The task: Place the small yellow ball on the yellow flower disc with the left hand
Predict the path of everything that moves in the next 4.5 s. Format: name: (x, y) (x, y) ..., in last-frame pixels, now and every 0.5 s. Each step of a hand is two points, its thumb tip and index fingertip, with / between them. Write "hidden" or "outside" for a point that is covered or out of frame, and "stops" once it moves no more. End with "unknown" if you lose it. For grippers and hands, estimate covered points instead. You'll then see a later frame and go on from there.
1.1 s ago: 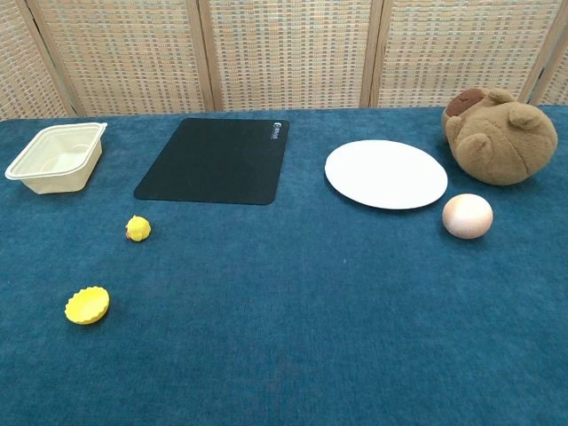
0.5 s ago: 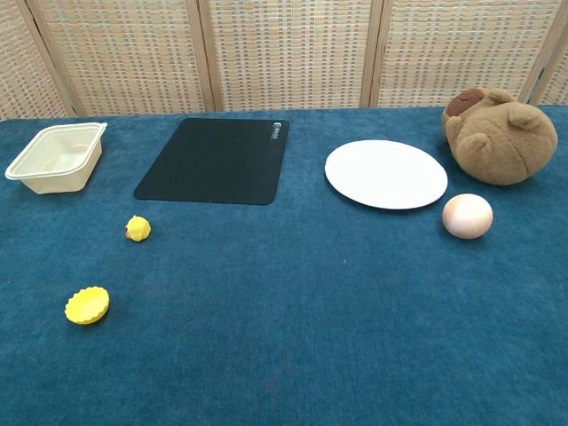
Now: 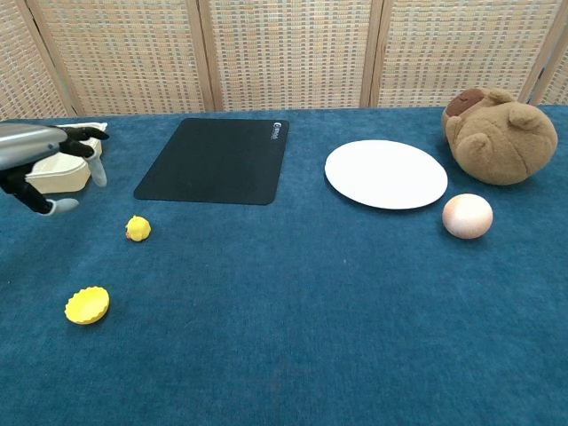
small yellow chick ball: (138, 229) (138, 229) (138, 230) (138, 228) (125, 220) (80, 247) (80, 283) (84, 299) stops
left robot hand: (76, 203)/(102, 185) (111, 228)/(134, 211) (122, 235)/(143, 218) (129, 233)/(147, 218) (114, 226)/(135, 210) (64, 256)/(94, 235) (64, 291)/(97, 272) (61, 310)/(107, 270) (46, 325)/(131, 222) outside

